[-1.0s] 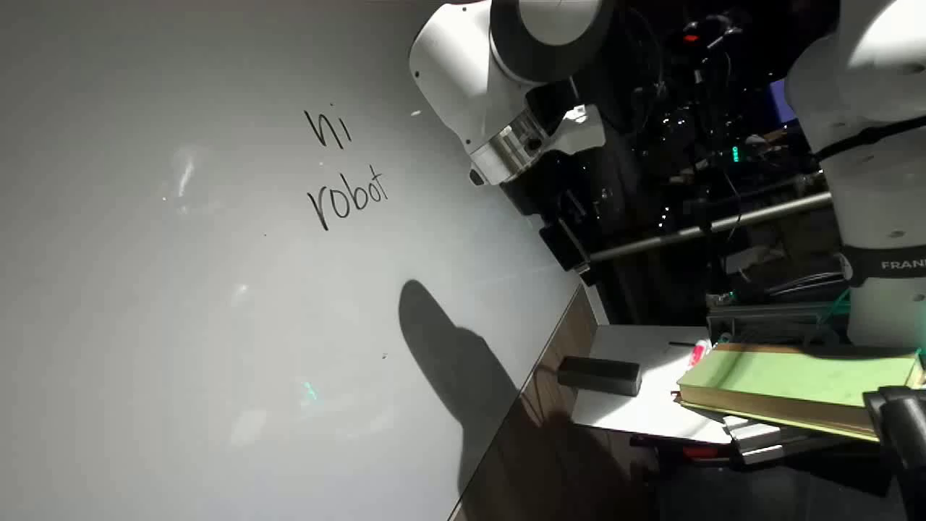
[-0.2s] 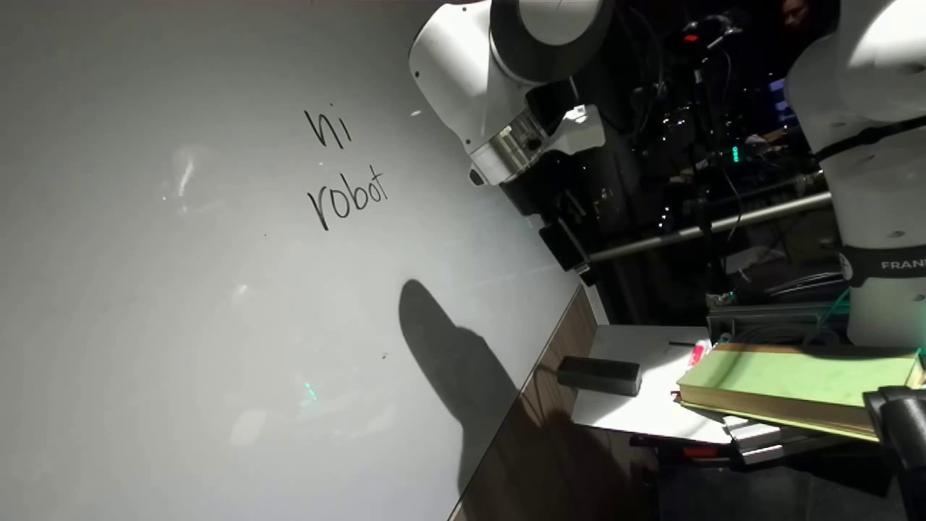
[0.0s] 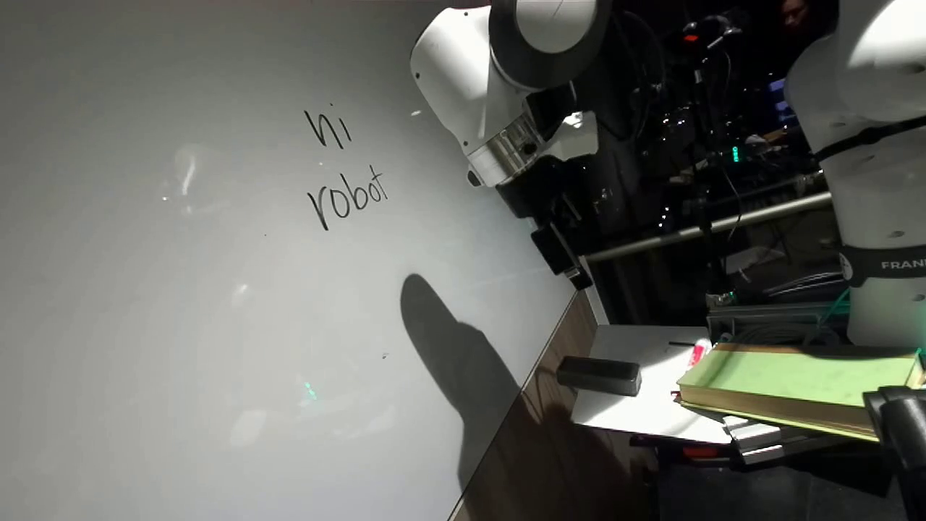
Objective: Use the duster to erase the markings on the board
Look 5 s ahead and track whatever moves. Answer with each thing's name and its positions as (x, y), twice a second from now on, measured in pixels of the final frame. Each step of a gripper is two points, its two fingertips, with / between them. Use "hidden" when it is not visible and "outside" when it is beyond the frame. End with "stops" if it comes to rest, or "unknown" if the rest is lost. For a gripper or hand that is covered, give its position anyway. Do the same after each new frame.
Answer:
gripper: (584, 252)/(585, 284) (567, 277)/(554, 310) (589, 304)/(576, 341) (588, 327)/(576, 364) (590, 345)/(577, 382) (587, 353)/(574, 392) (580, 354)/(566, 391) (577, 344)/(563, 378) (585, 338)/(574, 370) (598, 345)/(589, 377) (603, 355)/(596, 382)

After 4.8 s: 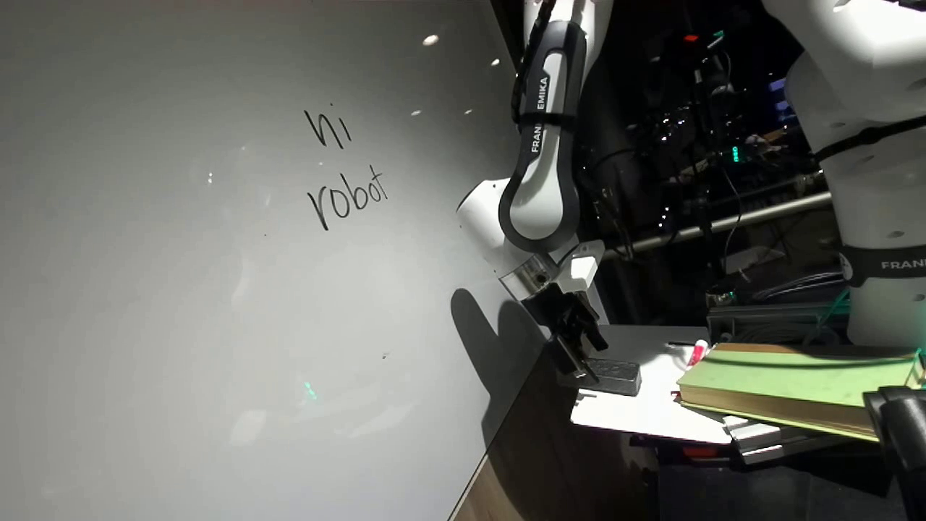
black duster: (599, 376) (600, 375) (560, 347) (509, 311) (463, 260) (419, 212) (413, 209) (405, 204) (378, 181) (351, 155) (318, 147)
gripper: (601, 348)/(593, 381) (602, 361)/(598, 380) (582, 353)/(576, 372) (516, 298)/(505, 311) (471, 233)/(458, 241) (430, 206)/(414, 213) (424, 208)/(406, 216) (412, 196)/(394, 203) (389, 172)/(368, 177) (373, 149)/(350, 153) (329, 127)/(301, 130)

